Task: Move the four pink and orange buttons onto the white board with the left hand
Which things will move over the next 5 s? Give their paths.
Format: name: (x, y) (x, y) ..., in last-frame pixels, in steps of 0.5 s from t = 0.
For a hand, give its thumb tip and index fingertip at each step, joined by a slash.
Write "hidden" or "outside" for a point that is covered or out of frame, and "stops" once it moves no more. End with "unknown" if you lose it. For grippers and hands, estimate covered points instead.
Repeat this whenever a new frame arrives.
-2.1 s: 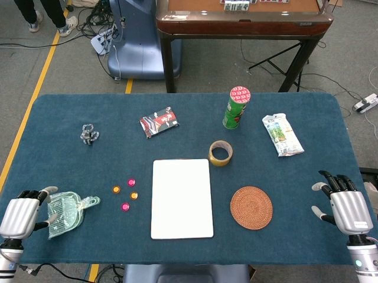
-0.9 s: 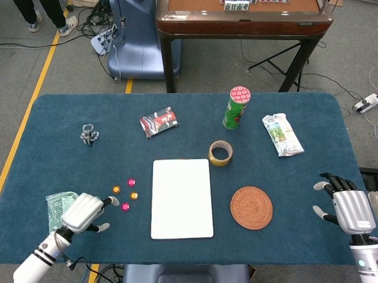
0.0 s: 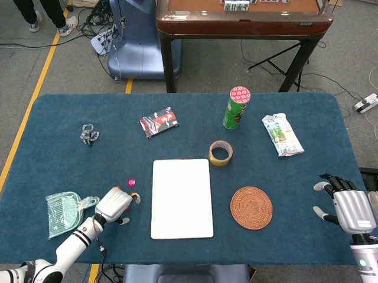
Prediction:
pink button: (125, 207) (125, 207) (125, 207) (125, 207) (125, 207) (125, 207) (126, 207) (135, 207) (155, 212) (159, 214) (159, 214)
left robot hand: (129, 219)/(138, 202) (125, 215)/(131, 199) (123, 214)/(128, 200) (123, 212)/(128, 200) (122, 212)/(126, 202) (124, 212)/(126, 202) (125, 211)/(128, 202) (133, 212)/(137, 202) (151, 217)/(158, 207) (152, 216)/(160, 203) (143, 204)/(151, 189)

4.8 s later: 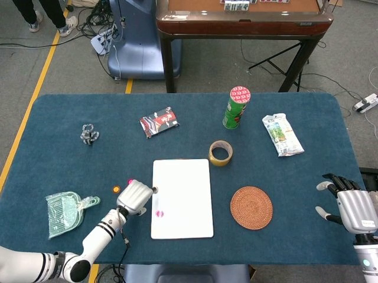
pink button: (131, 182) hidden hidden (131, 182) (131, 182) (131, 182) (131, 182) (131, 182) (137, 184) (153, 193) (161, 201)
left robot hand: (145, 209)/(155, 193) (139, 193)/(145, 180) (137, 190)/(141, 178) (133, 189)/(137, 177) (130, 188)/(133, 177) (129, 187)/(132, 177) (129, 187)/(132, 177) (129, 187)/(132, 177) (134, 189)/(137, 180) (149, 197)/(154, 188) (157, 205)/(162, 196)

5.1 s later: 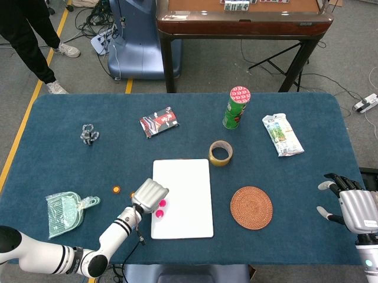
orange button: (134, 196) hidden hidden (134, 196) (134, 196) (134, 196) (134, 196) (139, 195) (155, 195) (176, 193) (182, 188)
left robot hand: (158, 207)/(164, 198) (155, 208)/(162, 198) (145, 200)/(152, 189) (133, 201)/(139, 189) (133, 201)/(138, 190) (131, 201)/(136, 191) (132, 200)/(136, 191) (137, 199)/(141, 190) (152, 200)/(157, 190) (172, 198)/(178, 188) (175, 192)/(182, 182)

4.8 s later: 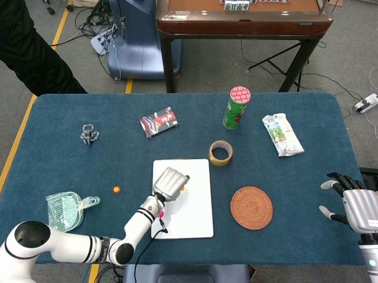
left robot hand: (178, 192)/(184, 183) (171, 191)/(179, 179) (154, 190)/(162, 176) (127, 192)/(132, 179) (121, 196)/(125, 184) (117, 196)/(121, 185) stops

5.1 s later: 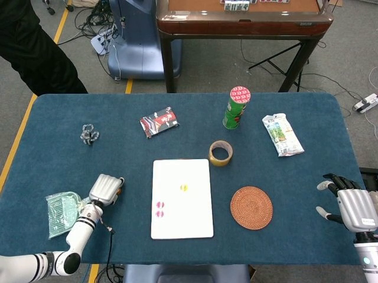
orange button: (118, 190) (117, 189) hidden hidden hidden hidden hidden hidden (187, 199) stops
left robot hand: (116, 195)/(120, 186) (116, 194)/(120, 185) (127, 191)/(132, 181) (145, 191)/(150, 182) (171, 199)/(177, 190) (187, 204)/(193, 195) (187, 204)/(193, 195) (185, 204)/(193, 194) (181, 205)/(192, 192) (147, 200)/(159, 182) (104, 206)/(114, 183)
human hand: outside outside outside outside outside outside outside (26, 59)/(24, 65) (54, 24)/(51, 29) (40, 16)/(38, 22) (55, 15)/(53, 21)

